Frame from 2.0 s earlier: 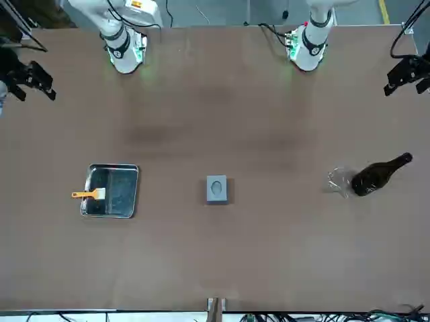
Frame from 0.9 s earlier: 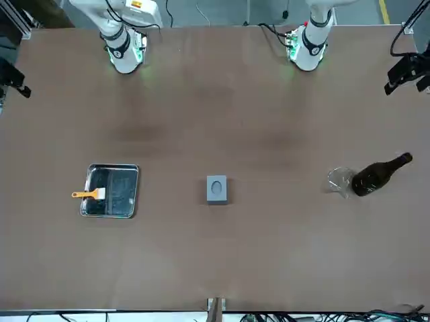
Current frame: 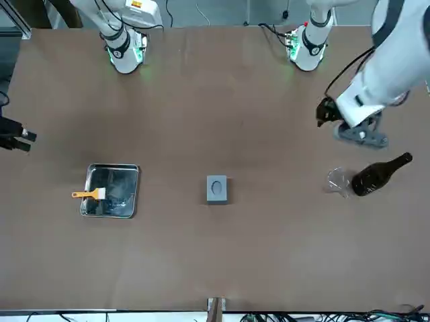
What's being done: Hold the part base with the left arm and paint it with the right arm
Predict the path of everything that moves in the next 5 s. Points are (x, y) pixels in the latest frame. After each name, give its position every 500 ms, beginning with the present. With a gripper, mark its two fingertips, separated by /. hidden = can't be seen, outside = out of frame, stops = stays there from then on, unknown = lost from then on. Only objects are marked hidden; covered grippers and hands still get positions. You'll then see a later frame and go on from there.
orange-handled paintbrush: (89, 194) (89, 194) (89, 194) (89, 194) (89, 194) (89, 194) (89, 194) (89, 194) (89, 194) (91, 192) (80, 186)
left gripper: (36, 139)/(29, 150) (39, 156)/(42, 165) (55, 183)/(56, 186) (63, 190)/(63, 194) (72, 193)/(72, 197) (77, 195)/(77, 198) (79, 194)/(79, 197) (82, 194)/(82, 197) (82, 193)/(82, 196) (83, 191)/(83, 194) (69, 186)/(69, 188)
right gripper: (318, 126)/(343, 129) (282, 148)/(294, 160) (251, 163)/(259, 178) (237, 170)/(244, 186) (225, 175)/(229, 191) (222, 176)/(225, 193) (220, 177)/(224, 194) stops

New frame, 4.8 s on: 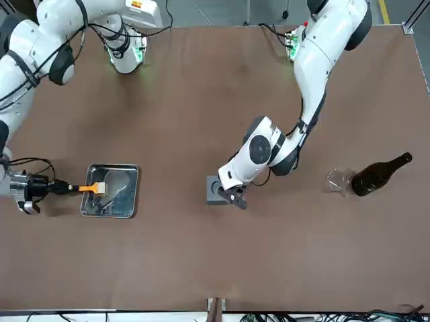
orange-handled paintbrush: (89, 188) (67, 184) (64, 188) (75, 189) (86, 190) (100, 191) (117, 190) (125, 189) (114, 190) (96, 192) (86, 197)
left gripper: (79, 187)/(79, 190) (54, 183)/(54, 186) (52, 187)/(52, 190) (66, 187)/(66, 190) (80, 187)/(80, 190) (95, 188)/(95, 191) (114, 186)/(113, 190) (122, 184)/(121, 187) (111, 185)/(110, 189) (93, 189)/(92, 192) (83, 194)/(82, 197)

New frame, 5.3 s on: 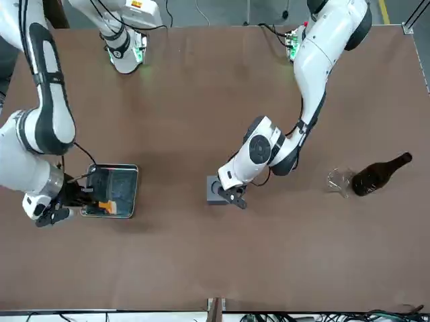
orange-handled paintbrush: (103, 205) (126, 227) (138, 236) (155, 226) (173, 216) (187, 206) (190, 198) (193, 188) (195, 178) (194, 177) (190, 187)
left gripper: (98, 202)/(97, 205) (116, 222)/(115, 225) (128, 230)/(126, 233) (144, 221)/(143, 224) (161, 211)/(160, 215) (175, 202)/(175, 206) (179, 195)/(179, 198) (184, 186)/(184, 189) (186, 176)/(186, 180) (184, 176)/(184, 179) (179, 186)/(179, 189)

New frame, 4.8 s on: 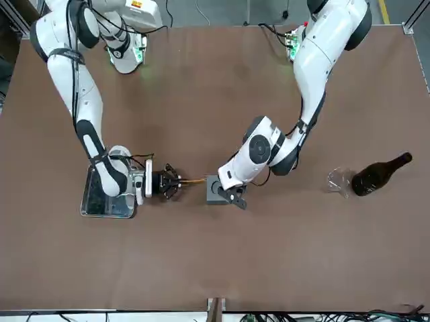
orange-handled paintbrush: (192, 181) (186, 196) (179, 211) (173, 225) (141, 219) (109, 205) (95, 194) (93, 190) (91, 190) stops
left gripper: (182, 180)/(182, 184) (175, 194)/(175, 197) (169, 207)/(168, 210) (162, 221)/(161, 223) (129, 216)/(128, 219) (98, 203)/(97, 205) (84, 191)/(84, 194) (82, 187)/(82, 190) (80, 187)/(80, 190) stops

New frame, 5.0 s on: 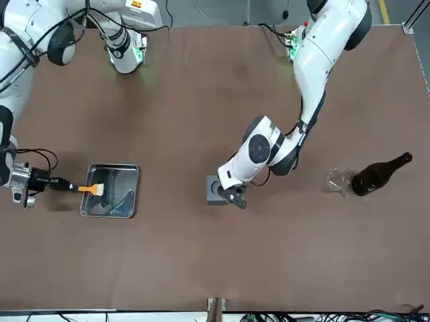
left gripper: (78, 187)/(78, 190) (79, 187)/(79, 190) (76, 186)/(76, 190) (69, 182)/(66, 188) (51, 173)/(42, 180) (37, 160)/(19, 164) (30, 140)/(6, 139) (32, 120)/(5, 113) (48, 122)/(19, 119) (50, 118)/(21, 116) (49, 116)/(20, 113)
right gripper: (218, 180)/(221, 195) (218, 180)/(221, 195) (218, 180)/(221, 195) (218, 180)/(221, 195) (218, 180)/(221, 195) (218, 180)/(221, 195) (218, 180)/(221, 195) (218, 180)/(221, 195) (223, 178)/(226, 195) (252, 173)/(260, 189) (305, 163)/(326, 172)

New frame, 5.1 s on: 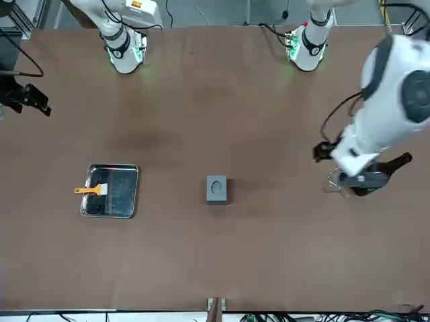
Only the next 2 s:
right gripper: (315, 161)/(339, 169) (374, 129)/(404, 129) (400, 107)/(429, 106) (398, 103)/(429, 102) (394, 103)/(428, 102)

